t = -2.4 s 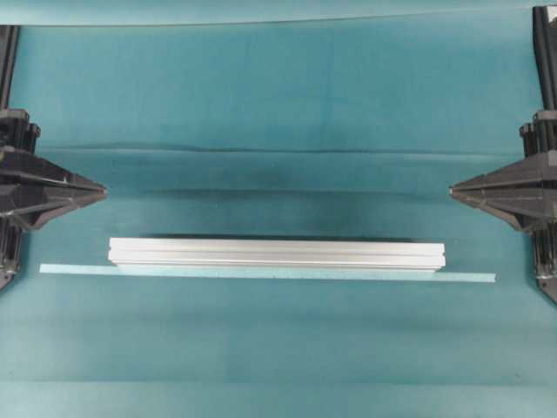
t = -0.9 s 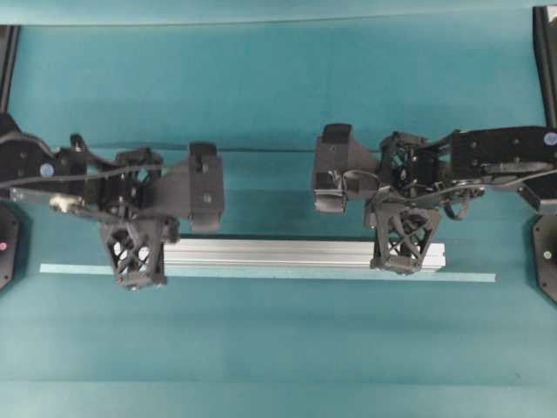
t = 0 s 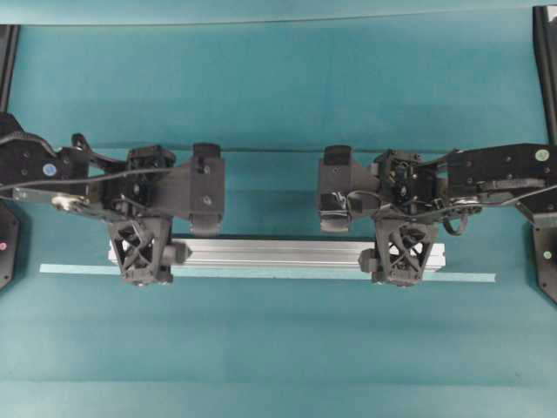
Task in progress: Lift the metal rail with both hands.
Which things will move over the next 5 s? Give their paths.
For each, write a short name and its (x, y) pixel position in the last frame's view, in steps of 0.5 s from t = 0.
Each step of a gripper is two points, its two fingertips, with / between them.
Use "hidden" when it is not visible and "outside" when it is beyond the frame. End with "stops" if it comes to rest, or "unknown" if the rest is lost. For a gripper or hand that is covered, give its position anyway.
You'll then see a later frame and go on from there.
silver metal rail: (277, 253) (277, 253) (277, 253) (277, 254) (277, 254) (277, 255) (277, 255) (280, 248) (279, 234) (273, 222) (283, 196)
robot's left gripper: (205, 215)/(201, 262) (211, 218)/(206, 274) (212, 227)/(208, 280) (214, 232)/(209, 284) (213, 245)/(210, 273) (212, 251)/(210, 270) (212, 249)/(210, 269) (209, 243)/(208, 263) (203, 229)/(202, 251) (197, 215)/(197, 239) (202, 191)/(202, 217)
robot's right gripper: (355, 269)/(358, 214) (355, 278)/(356, 224) (348, 283)/(350, 230) (349, 290)/(350, 239) (347, 276)/(347, 251) (348, 275)/(349, 253) (349, 275)/(349, 253) (357, 268)/(357, 245) (362, 256)/(362, 232) (360, 244)/(361, 217) (377, 229)/(378, 200)

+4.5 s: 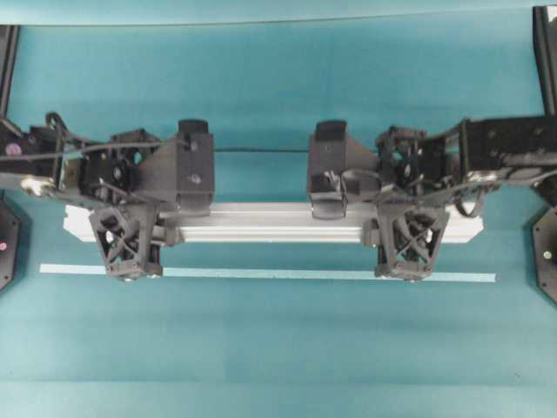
silver metal rail: (273, 222) (283, 196) (289, 171) (285, 154) (285, 154) (284, 166) (284, 190) (283, 215) (281, 235) (276, 244) (274, 249)
robot's left gripper: (197, 215)/(197, 239) (202, 192)/(203, 217) (203, 162)/(204, 190) (193, 143)/(194, 173) (192, 144)/(193, 174) (193, 160)/(194, 188) (201, 194)/(202, 218) (207, 213)/(207, 235) (209, 226)/(209, 247) (204, 235)/(204, 255) (205, 241)/(205, 260)
robot's right gripper: (360, 244)/(361, 217) (377, 230)/(378, 200) (393, 204)/(394, 172) (398, 190)/(400, 156) (398, 190)/(400, 156) (390, 206)/(392, 174) (371, 230)/(372, 203) (362, 247)/(364, 222) (353, 258)/(354, 235) (351, 267)/(352, 245) (349, 271)/(350, 249)

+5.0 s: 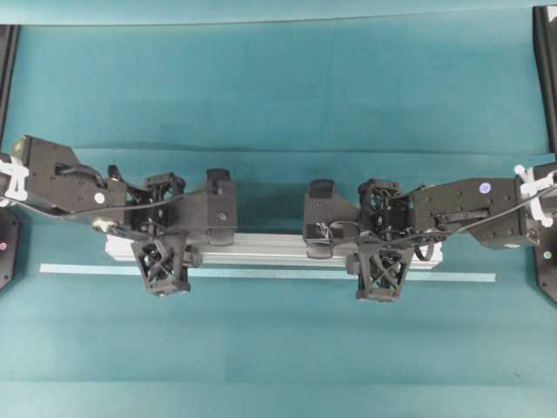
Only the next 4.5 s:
robot's left gripper: (205, 240)/(205, 260) (208, 247)/(209, 266) (214, 246)/(214, 266) (215, 245)/(213, 265) (215, 239)/(213, 271) (213, 229)/(211, 276) (214, 209)/(212, 263) (182, 189)/(179, 248) (160, 169)/(154, 234) (163, 154)/(158, 222)
robot's right gripper: (349, 270)/(349, 248) (349, 272)/(350, 250) (350, 272)/(351, 250) (350, 273)/(351, 252) (351, 274)/(352, 251) (351, 286)/(357, 236) (335, 245)/(346, 192) (366, 224)/(374, 165) (403, 203)/(411, 141) (430, 187)/(436, 122)

